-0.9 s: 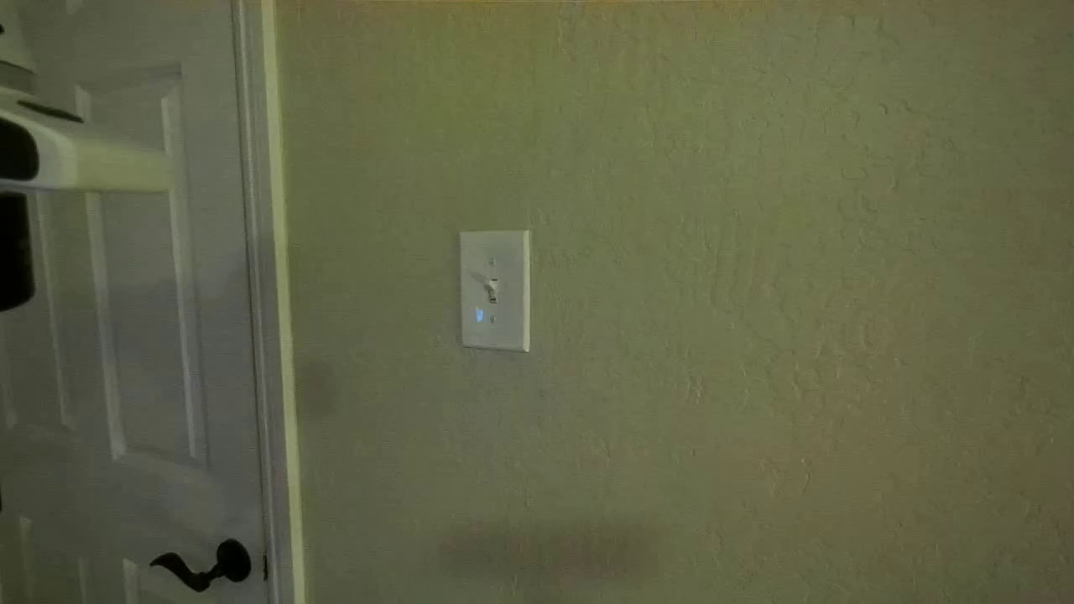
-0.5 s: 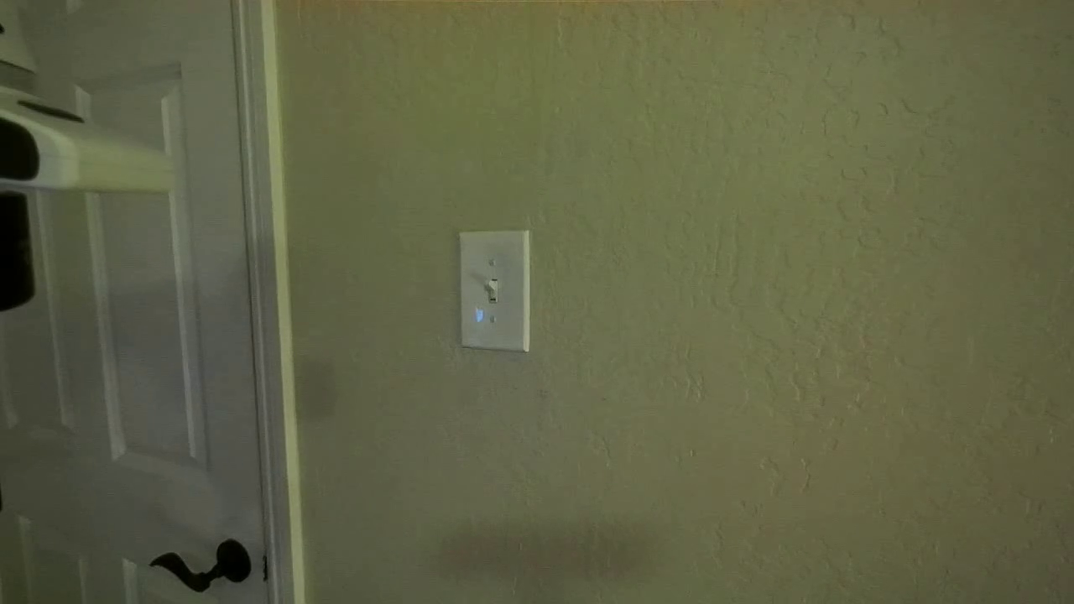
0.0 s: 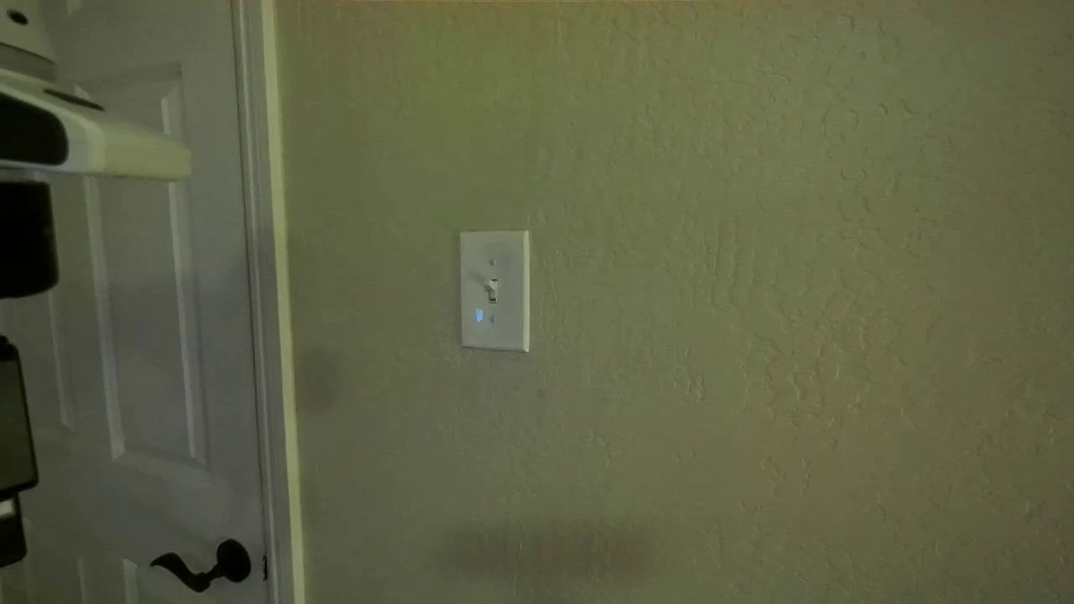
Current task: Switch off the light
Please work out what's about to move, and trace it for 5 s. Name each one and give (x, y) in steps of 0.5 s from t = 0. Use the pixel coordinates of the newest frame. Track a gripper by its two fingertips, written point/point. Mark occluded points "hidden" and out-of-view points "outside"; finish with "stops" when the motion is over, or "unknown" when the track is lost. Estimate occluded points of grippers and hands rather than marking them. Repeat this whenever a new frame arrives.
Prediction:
black robot gripper: outside (106, 424)/(176, 470) (194, 404)/(270, 435) (274, 385)/(355, 404) (367, 349)/(436, 357) (459, 303)/(495, 303) (470, 290)/(494, 290) (481, 278)/(494, 278) (486, 282)/(492, 282) (483, 302)/(490, 302) (450, 334)/(465, 337)

